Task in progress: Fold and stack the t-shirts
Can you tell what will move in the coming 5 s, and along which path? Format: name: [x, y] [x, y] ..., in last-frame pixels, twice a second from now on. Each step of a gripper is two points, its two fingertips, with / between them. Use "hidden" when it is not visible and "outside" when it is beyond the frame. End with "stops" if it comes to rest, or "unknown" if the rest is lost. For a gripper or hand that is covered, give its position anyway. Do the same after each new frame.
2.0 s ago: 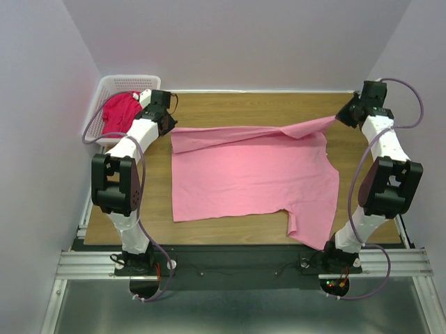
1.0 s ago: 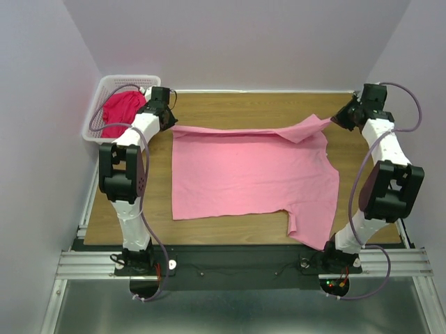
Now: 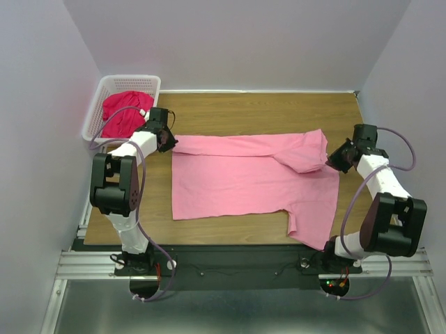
robot's left gripper: [171, 147]/[171, 147] [170, 146]/[170, 146] [171, 157]/[171, 157] [165, 153]/[174, 147] [172, 137]/[177, 135] [178, 141]/[182, 139] [177, 141]/[180, 139] [176, 141]/[182, 137] [182, 136]/[199, 130] [167, 163]/[185, 157] [164, 167]/[182, 161]
robot's right gripper: [328, 163]/[328, 163] [330, 167]/[330, 167] [332, 167]/[332, 167] [328, 154]/[339, 163] [320, 135]/[329, 141] [317, 132]/[320, 134] [326, 132]/[326, 132] [325, 129]/[329, 132] [321, 133]/[328, 137] [287, 162]/[294, 162] [294, 167]/[298, 167]

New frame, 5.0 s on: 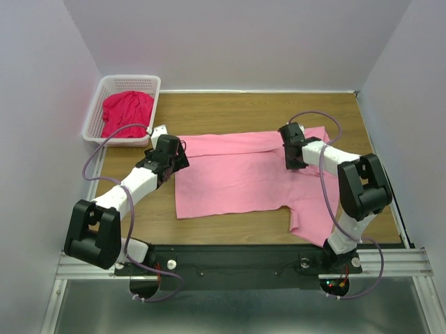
robot's left gripper: [164, 167]/[182, 161] [165, 166]/[183, 160] [166, 168]/[184, 162] [166, 172]/[184, 167] stops
robot's right gripper: [294, 167]/[298, 167] [296, 162]/[296, 162] [299, 166]/[308, 165] [319, 176]/[326, 180] [317, 171]/[323, 176] [320, 178]/[320, 178] [326, 173]/[326, 173] [325, 168]/[334, 171] [282, 163]/[302, 160] [292, 160]/[311, 155] [310, 156]/[329, 154]

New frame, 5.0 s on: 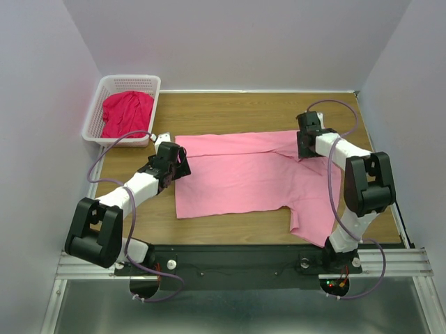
robot's left gripper: [168, 173]/[186, 168] [168, 173]/[186, 168] [168, 173]/[186, 168] [168, 174]/[186, 169] [168, 174]/[186, 169] [169, 175]/[187, 171] [169, 175]/[187, 171] [169, 175]/[187, 171] [170, 176]/[188, 171] [170, 176]/[188, 172] [171, 153]/[188, 147]
robot's right gripper: [310, 156]/[329, 154] [299, 151]/[307, 149] [293, 159]/[300, 157] [299, 157]/[299, 157] [292, 163]/[292, 163] [292, 171]/[292, 171] [287, 172]/[287, 172] [276, 173]/[279, 174] [296, 159]/[300, 160] [302, 179]/[303, 180] [317, 142]/[320, 143]

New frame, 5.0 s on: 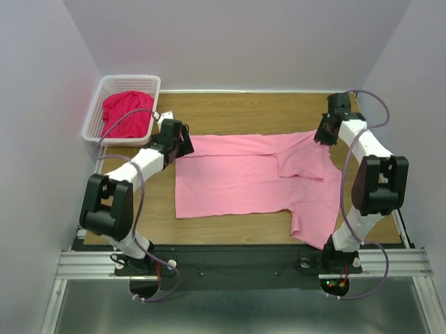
pink t-shirt: [262, 182] [263, 182] [266, 175] [266, 167] stops
robot's left gripper: [171, 153]/[188, 147] [178, 148]/[187, 145] [180, 142]/[185, 140] [177, 133]/[186, 128] [170, 157]/[187, 151] [168, 195]/[181, 192] [170, 194]/[184, 190] [176, 192]/[183, 190] [179, 193]/[187, 191] [180, 194]/[186, 192] [184, 193]/[184, 193]
robot's right gripper: [317, 141]/[320, 143] [319, 140]/[322, 142] [333, 136]/[335, 138] [331, 127]/[335, 131] [338, 135]/[353, 149] [341, 166]/[359, 180] [342, 170]/[360, 184] [342, 171]/[361, 184] [342, 174]/[360, 187] [341, 174]/[360, 188] [340, 181]/[355, 191]

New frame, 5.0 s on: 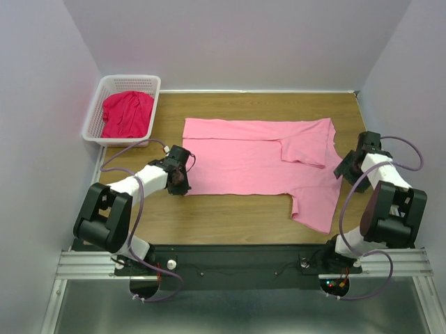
pink t-shirt: [266, 166] [266, 166] [266, 166] [266, 166] [266, 160] [267, 154] [266, 152] stops
robot's left gripper: [184, 193]/[184, 193] [185, 193]/[185, 193] [185, 193]/[185, 193] [184, 193]/[184, 193] [179, 182]/[179, 182] [180, 166]/[180, 166] [183, 165]/[183, 165] [182, 158]/[182, 158] [183, 159]/[183, 159] [177, 156]/[189, 152] [175, 152]/[193, 147]
robot's right gripper: [341, 179]/[356, 190] [338, 188]/[345, 194] [338, 189]/[342, 192] [340, 189]/[340, 189] [344, 172]/[344, 172] [341, 160]/[341, 160] [340, 157]/[340, 157] [339, 153]/[339, 153] [337, 155]/[337, 155] [331, 150]/[339, 157] [326, 165]/[338, 175]

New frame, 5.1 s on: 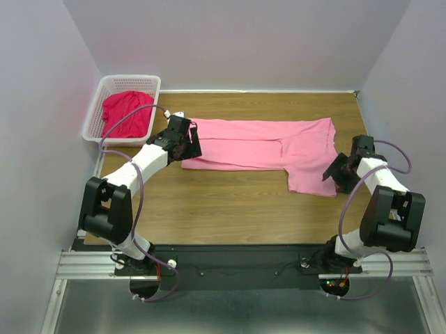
robot's left gripper: [178, 156]/[197, 153] [179, 159]/[197, 156] [179, 162]/[197, 159] [179, 162]/[197, 159] [179, 163]/[197, 160] [179, 164]/[197, 160] [179, 164]/[197, 160] [180, 166]/[198, 163] [184, 167]/[196, 165] stops
robot's right gripper: [323, 180]/[336, 189] [326, 190]/[335, 197] [331, 193]/[331, 193] [331, 151]/[331, 151] [319, 130]/[319, 130] [319, 122]/[319, 122] [310, 119]/[318, 127] [306, 136]/[318, 146] [298, 142]/[309, 153] [288, 126]/[298, 136] [285, 106]/[296, 115]

